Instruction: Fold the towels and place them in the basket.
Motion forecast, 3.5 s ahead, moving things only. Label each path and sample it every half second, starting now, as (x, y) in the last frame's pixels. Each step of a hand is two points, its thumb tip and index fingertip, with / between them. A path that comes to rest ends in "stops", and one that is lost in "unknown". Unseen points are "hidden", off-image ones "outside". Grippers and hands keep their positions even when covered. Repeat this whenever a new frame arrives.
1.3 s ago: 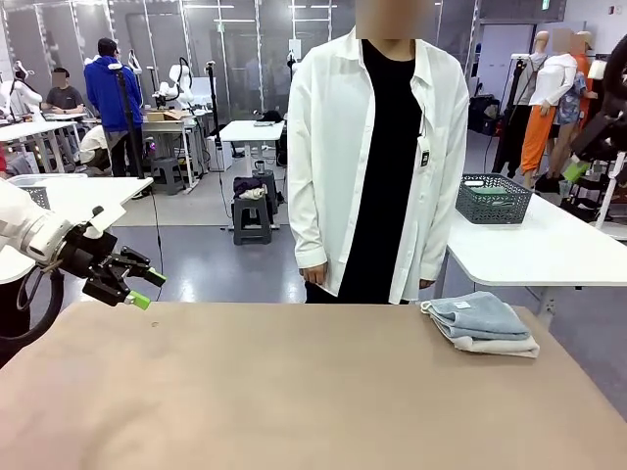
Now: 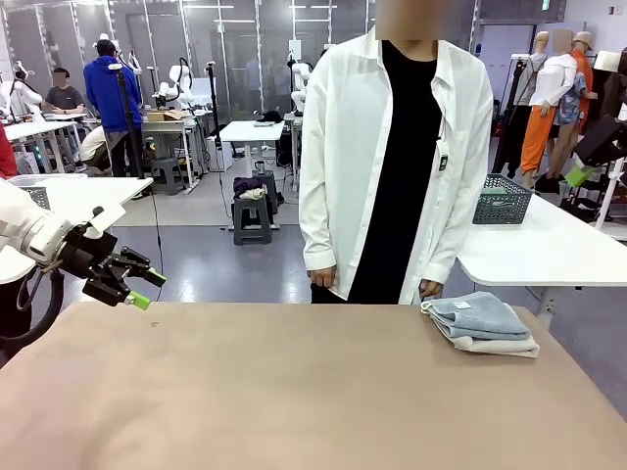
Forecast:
blue-gray folded towel: (478, 315) (468, 311) (458, 307) (449, 253) (477, 188) (493, 194) stops
beige folded towel: (485, 334) (477, 325) (469, 317) (466, 256) (480, 193) (491, 201) stops
hand on the left: (333, 280)/(328, 287) (330, 280)/(326, 287) (328, 280)/(323, 287) outside (381, 284)/(375, 291) (398, 269)/(391, 276) (417, 264)/(410, 271) (426, 268)/(418, 275)
hand on the right: (421, 293)/(426, 299) (445, 291)/(456, 298) (468, 290)/(485, 298) (456, 232)/(470, 233) (473, 172)/(482, 176) (483, 185)/(494, 188) (483, 183)/(496, 179) (438, 190)/(441, 191)

